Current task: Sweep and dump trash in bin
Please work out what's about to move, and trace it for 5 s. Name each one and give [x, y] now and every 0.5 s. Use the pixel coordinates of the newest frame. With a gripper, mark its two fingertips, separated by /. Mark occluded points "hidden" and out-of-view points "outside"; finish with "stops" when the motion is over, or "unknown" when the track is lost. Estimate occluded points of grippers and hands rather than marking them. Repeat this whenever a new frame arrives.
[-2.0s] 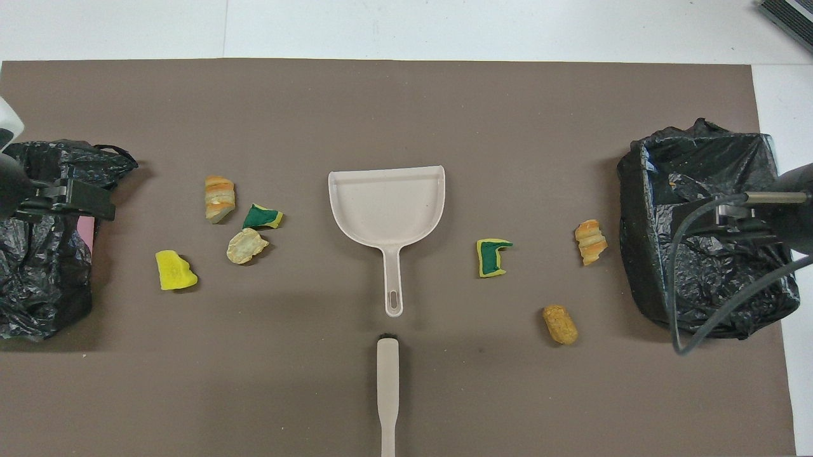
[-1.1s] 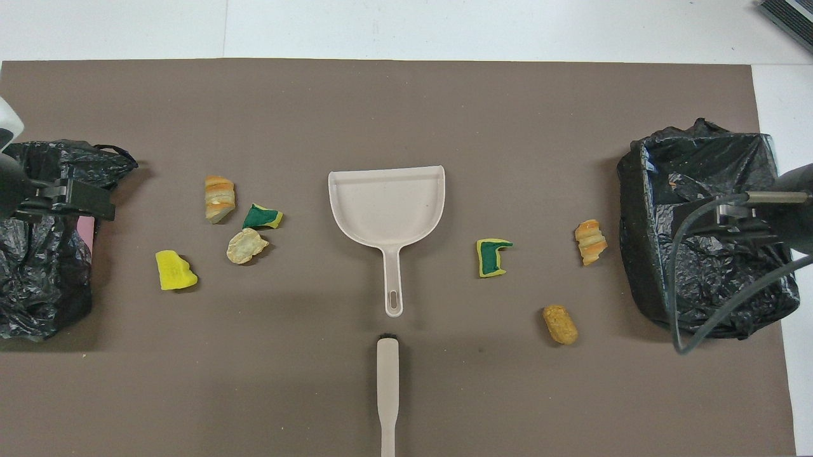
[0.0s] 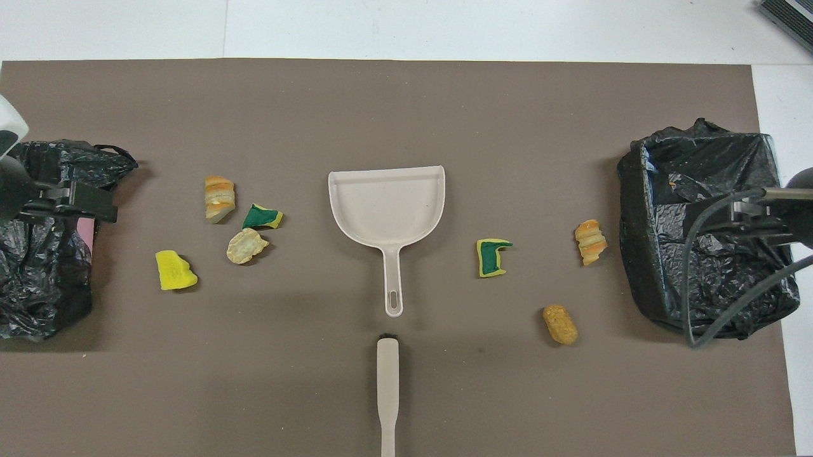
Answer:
beige dustpan: [387, 216] [387, 216] [387, 216] [387, 216] [387, 216] [387, 216] [387, 216] [387, 216] [388, 215] [393, 186] [395, 178]
beige hand brush: [387, 409] [387, 409] [387, 409] [387, 409] [387, 409] [387, 409] [387, 409] [363, 398] [334, 383] [262, 334] [196, 303]
robot's left gripper: [108, 213]/[39, 215] [144, 223]/[80, 223] [229, 246]/[174, 239] [328, 302]/[280, 293] [359, 388]/[311, 375] [409, 447]/[361, 435] [406, 451]/[368, 442] [385, 439]/[372, 437] [342, 412]/[328, 412] [273, 361]/[259, 363] [215, 330]/[200, 334]
robot's right gripper: [769, 237]/[689, 229] [766, 237]/[687, 231] [700, 217]/[627, 216] [531, 220]/[472, 222] [459, 240]/[406, 243] [411, 259]/[363, 268] [414, 263]/[371, 269] [411, 271]/[371, 274] [400, 274]/[384, 275] [408, 255]/[392, 257] [452, 228]/[439, 238]

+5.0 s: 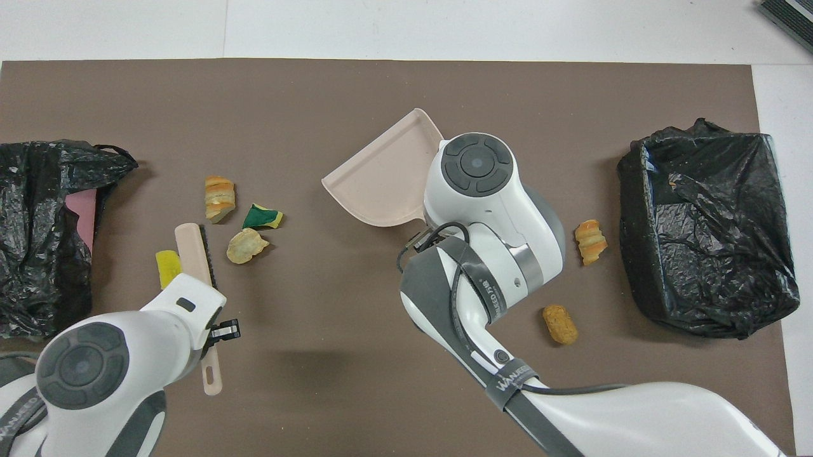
beige dustpan: [394, 176] [405, 195] [405, 209] [396, 220] [389, 227] stops
beige hand brush: [199, 303] [148, 302] [137, 311] [177, 287] [211, 264] [201, 239] [238, 235] [328, 259] [323, 268] [285, 272] [305, 312]
yellow sponge piece: [174, 270] [174, 270] [174, 270] [202, 257] [237, 237] [235, 224] [271, 218] [356, 249] [375, 256] stops
green sponge wedge: [263, 217] [263, 217] [263, 217] [263, 217] [277, 206] [283, 202] [307, 196] [386, 208] [404, 209] stops
striped bread piece: [220, 198] [220, 198] [220, 198] [220, 198] [229, 192] [236, 186] [268, 190] [363, 223] [384, 231] stops
pale bread chunk: [246, 246] [246, 246] [246, 246] [246, 246] [264, 236] [272, 232] [285, 239] hidden hidden [347, 267] [348, 266]
robot's left gripper: [220, 332]/[204, 335] [165, 327]/[150, 334] [161, 334]/[147, 341] [206, 302]/[193, 307] [231, 278]/[218, 281] [203, 267]/[190, 270] [267, 265]/[254, 266] [345, 292]/[333, 290] [334, 274]/[321, 277] [296, 291]/[283, 295] [325, 344]/[312, 348]
robot's right gripper: [449, 229]/[436, 239] [474, 216]/[468, 231] [466, 207]/[465, 222] [452, 215]/[452, 230] stops

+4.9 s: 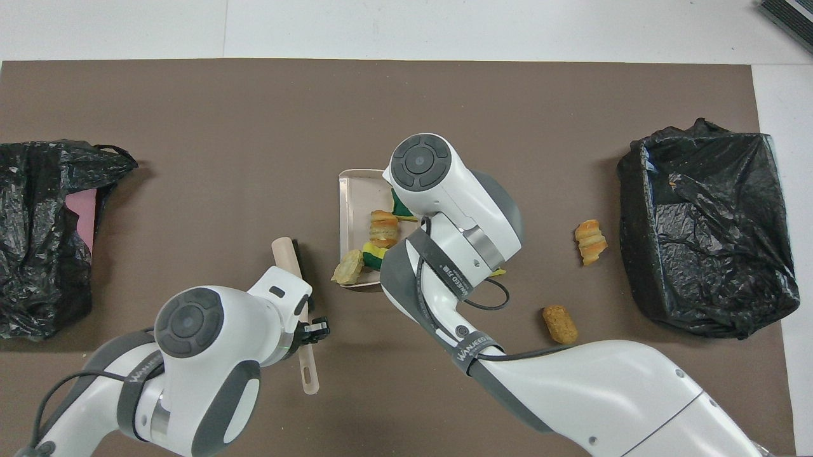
beige dustpan: [389, 227] [389, 227] [390, 226] [393, 222] [400, 215] [441, 192] [636, 205] [716, 221] [736, 218] [746, 220] [743, 228]
beige hand brush: [296, 310] [336, 322] [348, 304] [328, 311] [323, 324] [356, 362] [364, 368] stops
yellow sponge piece: [375, 255] [376, 255] [387, 248] [389, 248] [396, 243] [449, 225] [652, 242] [736, 257] [758, 252] [764, 254] [754, 265]
green sponge wedge: [401, 206] [401, 204] [401, 199] [405, 195] [412, 188] [459, 164] [642, 172] [721, 187] [744, 183] [741, 188] [699, 206]
striped bread piece: [384, 230] [384, 230] [387, 225] [389, 222] [396, 215] [441, 194] [633, 212] [714, 229] [735, 224] [734, 227] [707, 242]
pale bread chunk: [347, 267] [354, 264] [366, 255] [360, 253] [361, 246] [408, 228] [613, 254] [694, 268] [713, 264] [718, 266] [707, 278]
robot's left gripper: [313, 336]/[300, 340] [357, 345]/[344, 347] [363, 319]/[350, 321] [335, 328]/[323, 333] [345, 354]/[332, 359] [379, 394]/[366, 397] [378, 388]/[354, 392] [333, 304]/[285, 317] [242, 246]/[190, 255] [166, 227]/[107, 226] [133, 231]/[67, 225]
robot's right gripper: [451, 216]/[452, 231] [451, 215]/[452, 231] [456, 213]/[457, 228] [456, 211]/[457, 226] [470, 198]/[471, 214] [566, 173]/[569, 190] [715, 181]/[720, 198] outside outside outside outside

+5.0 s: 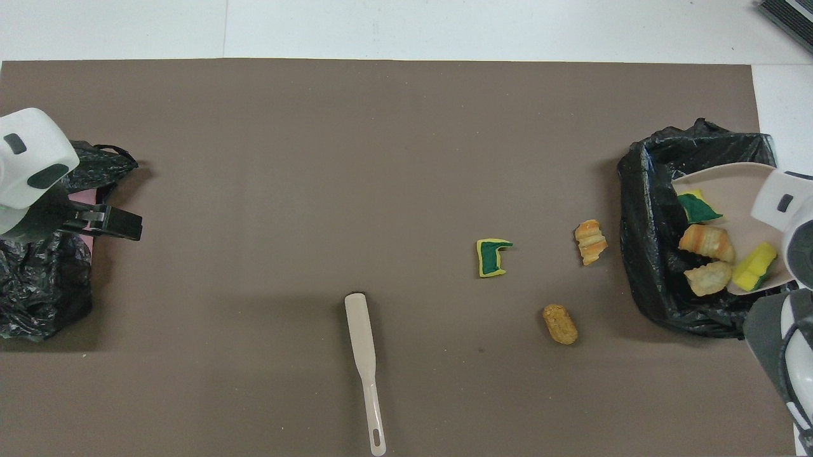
beige dustpan: [743, 228] [765, 228] [780, 226] [794, 213] [785, 195] [701, 174] [570, 146] [455, 112] [402, 137] [369, 149] [365, 168]
yellow sponge piece: [755, 265] [765, 281] hidden hidden hidden hidden [739, 289] stops
green sponge wedge: [696, 207] [685, 210] [678, 212] [678, 212] [678, 212] [678, 212] hidden [678, 212] stops
robot's right gripper: outside outside outside outside outside outside [632, 152]/[619, 172] [511, 177]/[493, 185] [426, 207]/[408, 210] [381, 214]/[365, 216] [372, 232]/[357, 232]

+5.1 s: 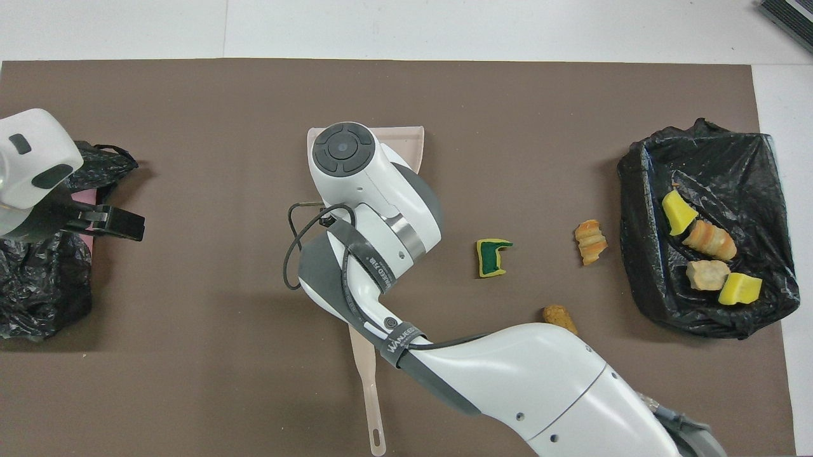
beige dustpan: [366, 173] [367, 175] [367, 175] [367, 175] [367, 175] [367, 175] [367, 175] [367, 175] [345, 153] [319, 135] [288, 159]
beige hand brush: [365, 368] [365, 368] [365, 368] [365, 368] [365, 368] [365, 368] [364, 368] [364, 368] [397, 370] [458, 371] [575, 365]
robot's left gripper: [135, 231]/[69, 225] [134, 229]/[68, 223] [141, 219]/[76, 212] [221, 205]/[162, 198] [316, 202]/[265, 197] [369, 221]/[322, 217] [377, 231]/[341, 228] [379, 241]/[348, 239] [352, 222]/[336, 221] [288, 207]/[271, 203] [230, 222]/[217, 211]
robot's right gripper: [373, 232]/[358, 232] [375, 232]/[355, 232] [379, 258]/[332, 260] [380, 354]/[333, 362] [395, 396]/[353, 406] [391, 415]/[352, 425] [394, 413]/[356, 423] [382, 416]/[369, 419] [404, 418]/[389, 421] [516, 425]/[500, 424] [585, 419]/[569, 414]

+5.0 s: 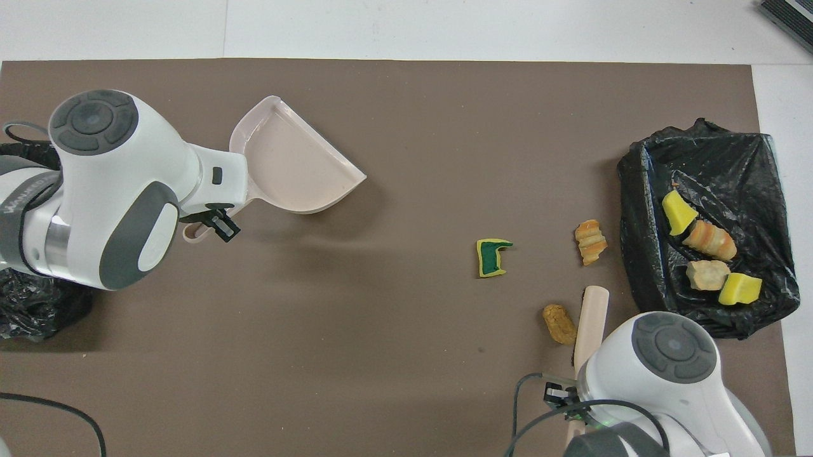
beige dustpan: [286, 163] [295, 219] [331, 255] [362, 262] [385, 259] [387, 253] stops
beige hand brush: [586, 364] [582, 368] [545, 324] [499, 293] [435, 301] [481, 270] [564, 240] [610, 247] [600, 250] [504, 268] [464, 279]
notched green sponge piece: [492, 256] [492, 256] [488, 255] [463, 241] [389, 241] [376, 236] stops
brown nugget: [559, 324] [559, 324] [522, 294] [472, 273] [398, 266] [371, 276] stops
orange croissant piece: [589, 241] [589, 241] [589, 241] [589, 241] [589, 241] [589, 241] hidden [589, 241] [582, 242] [494, 253] [451, 265]
robot's left gripper: [226, 224]/[214, 212] [211, 254]/[206, 238] [249, 278]/[247, 261] [296, 289]/[293, 273] [309, 284]/[306, 268] stops
robot's right gripper: [586, 421]/[570, 417] [580, 425]/[566, 420] [542, 367]/[528, 364] [487, 328]/[474, 326] [443, 358]/[430, 360] [489, 325]/[475, 326] [591, 288]/[576, 289] [631, 293]/[616, 294] [616, 299]/[602, 301] [524, 314]/[511, 316] [458, 338]/[445, 340]

